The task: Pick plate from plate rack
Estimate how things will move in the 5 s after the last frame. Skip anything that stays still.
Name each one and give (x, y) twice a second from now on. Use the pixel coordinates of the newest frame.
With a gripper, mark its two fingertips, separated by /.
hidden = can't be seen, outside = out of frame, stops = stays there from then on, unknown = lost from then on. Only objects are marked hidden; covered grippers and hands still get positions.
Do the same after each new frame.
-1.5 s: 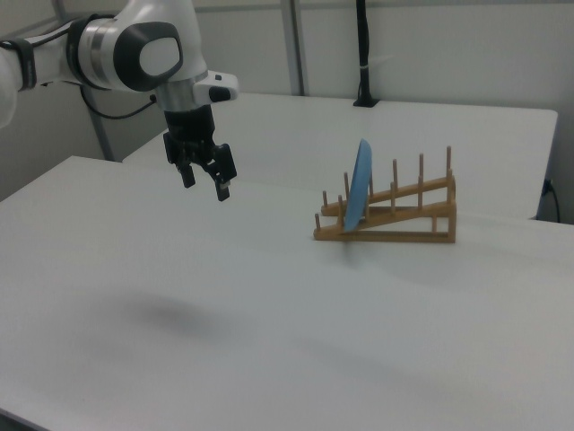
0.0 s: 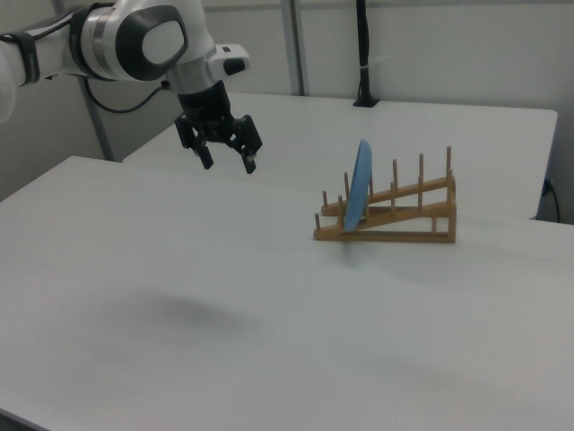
blue plate: (359, 186) (359, 186) (359, 186) (359, 186) (359, 186) (358, 184) (357, 181) (356, 172) (351, 128) (299, 148) (219, 207)
gripper: (249, 171)/(210, 167) (286, 138)/(255, 145) (333, 136)/(307, 146) (360, 145)/(337, 155) (366, 152)/(344, 160) (364, 163)/(349, 168) (361, 161)/(358, 162) (365, 154)/(362, 155) (369, 111)/(366, 112) (325, 117)/(323, 117) (240, 202)/(238, 201)

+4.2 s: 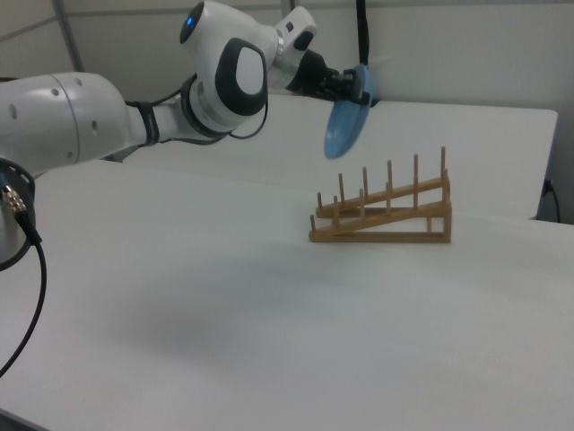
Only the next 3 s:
blue plate: (349, 111) (269, 170) (190, 228) (195, 269) (205, 304) stops
gripper: (365, 100)/(363, 100) (290, 153)/(288, 151) (226, 225)/(224, 223) (236, 281)/(233, 280) (252, 307)/(250, 307) (268, 308)/(244, 303) (241, 231)/(201, 226)

